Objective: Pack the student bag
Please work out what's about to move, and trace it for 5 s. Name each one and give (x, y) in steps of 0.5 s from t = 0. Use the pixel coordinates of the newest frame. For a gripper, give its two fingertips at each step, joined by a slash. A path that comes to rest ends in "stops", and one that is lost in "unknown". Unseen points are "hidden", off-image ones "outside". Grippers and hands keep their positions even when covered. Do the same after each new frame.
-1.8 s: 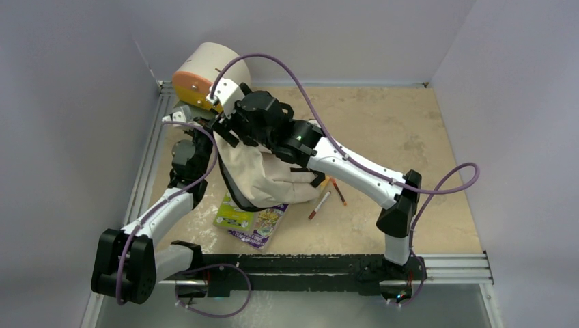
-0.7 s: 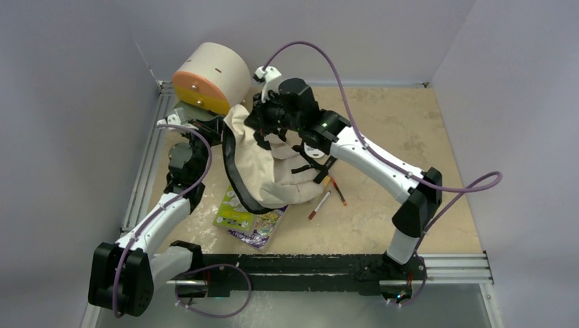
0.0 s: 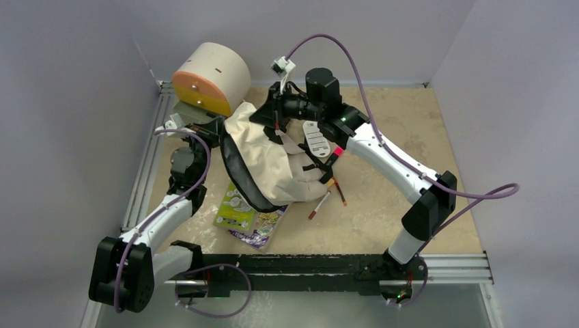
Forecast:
beige backpack with grey lining: (271, 159) (269, 160) (266, 161) (266, 161) (263, 150) (258, 134) (261, 131) (266, 130) (266, 120) (267, 103) (285, 121)
robot's left gripper: (220, 116)/(221, 115) (220, 117)/(221, 116) (221, 120)/(222, 120) (223, 124)/(224, 123) (223, 135)/(229, 131) (200, 130)/(212, 120) (193, 142)/(206, 131) (207, 148)/(220, 139) (227, 137)/(227, 136) (235, 62)/(236, 62) (261, 88)/(262, 88)
robot's right gripper: (250, 117)/(250, 117) (251, 116)/(251, 116) (253, 113)/(253, 113) (256, 107)/(256, 107) (260, 99)/(260, 99) (272, 72)/(272, 72) (275, 70)/(275, 70) (275, 69)/(275, 69) (270, 64)/(270, 64) (287, 40)/(287, 40) (328, 83)/(335, 85)

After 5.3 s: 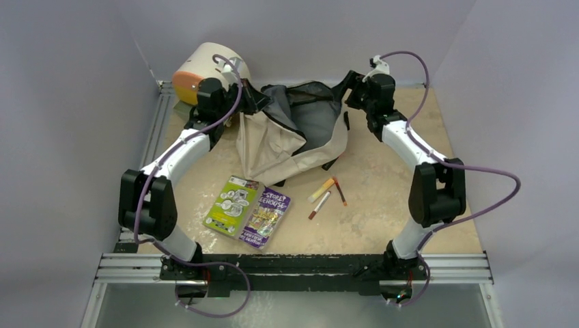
beige backpack with grey lining: (291, 133) (292, 135) (292, 136) (295, 134) (302, 130) (309, 132) stops
robot's left gripper: (272, 98)/(273, 98) (275, 110)/(276, 110) (275, 114)/(276, 114) (277, 114)/(278, 114) (296, 92)/(297, 92) (292, 106)/(293, 106) (280, 98)/(284, 100) (265, 95)/(281, 99) (270, 60)/(290, 65) (299, 113)/(321, 113) (303, 125)/(325, 121)
robot's right gripper: (333, 89)/(349, 94) (341, 92)/(360, 96) (333, 117)/(352, 122) (339, 114)/(339, 114) (360, 99)/(360, 99) (368, 110)/(368, 110) (369, 115)/(369, 115) stops

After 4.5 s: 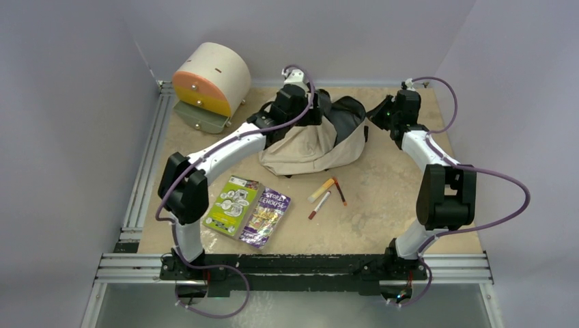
robot's left gripper: (299, 112)/(321, 113) (303, 125)/(325, 121) (334, 118)/(356, 123) (341, 114)/(363, 122) (340, 117)/(355, 123) (337, 124)/(338, 124) (338, 127)/(339, 127) (338, 127)/(340, 127) (333, 125)/(343, 127) (327, 119)/(341, 122) (328, 114)/(343, 118)
robot's right gripper: (368, 114)/(368, 114) (366, 115)/(367, 115) (363, 115)/(365, 116) (362, 115)/(366, 118) (366, 118)/(370, 121) (360, 122)/(368, 127) (350, 118)/(358, 124) (339, 117)/(348, 123) (338, 117)/(345, 121) stops

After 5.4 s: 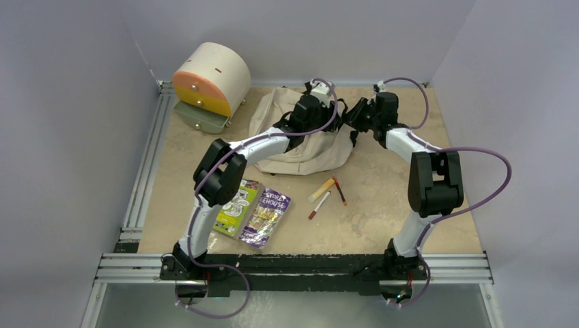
robot's left gripper: (333, 117)/(341, 120) (335, 120)/(336, 120) (311, 109)/(312, 110) (279, 99)/(280, 100) (281, 98)/(282, 99) (277, 98)/(278, 98) (276, 99)/(277, 99) (274, 98)/(275, 98) (275, 100)/(276, 100) (274, 101)/(275, 101) (276, 112)/(277, 112)
robot's right gripper: (340, 119)/(343, 121) (341, 119)/(343, 121) (345, 123)/(348, 124) (350, 121)/(354, 123) (335, 107)/(347, 107) (296, 143)/(310, 135) (283, 144)/(296, 140) (287, 138)/(296, 136) (293, 137)/(293, 137) (302, 133)/(302, 133) (298, 148)/(298, 148)

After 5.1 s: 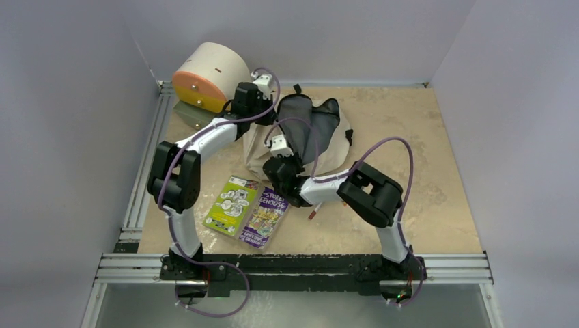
robot's left gripper: (275, 115)/(276, 115) (258, 111)/(259, 111) (258, 120)/(259, 121) (251, 123)/(264, 127) (253, 100)/(268, 103) (284, 109)/(298, 116) (270, 134)/(285, 139) (220, 199)/(237, 191) (211, 226)/(227, 212) (215, 233)/(230, 218) (223, 223)/(233, 212)
robot's right gripper: (294, 153)/(296, 153) (280, 157)/(298, 152) (287, 144)/(296, 144) (308, 147)/(315, 149) (305, 146)/(312, 147) (312, 134)/(320, 136) (312, 167)/(325, 171) (274, 183)/(292, 182) (251, 181)/(268, 177) (246, 184)/(263, 181) (242, 189)/(256, 183)

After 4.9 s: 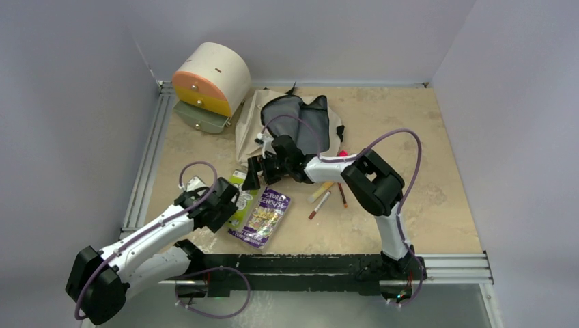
green book: (235, 199) (237, 197) (244, 193) (253, 193) (272, 177) (276, 193) (279, 199) (282, 201) (282, 194) (300, 166) (352, 125)
robot's left gripper: (222, 224)/(233, 213) (223, 221)/(233, 211) (225, 216)/(234, 207) (223, 191)/(241, 184) (246, 174)/(261, 186) (264, 183)/(271, 201) (279, 197)/(279, 203) (280, 198)/(279, 205) (281, 190)/(281, 197) (281, 156)/(287, 180) (267, 109)/(292, 122)
robot's right gripper: (243, 189)/(257, 183) (246, 186)/(255, 183) (254, 181)/(257, 180) (259, 178)/(262, 176) (287, 166)/(290, 163) (292, 181)/(293, 176) (297, 184)/(302, 165) (291, 187)/(291, 157) (289, 193)/(289, 174) (295, 180)/(297, 176) (356, 121)/(361, 123)

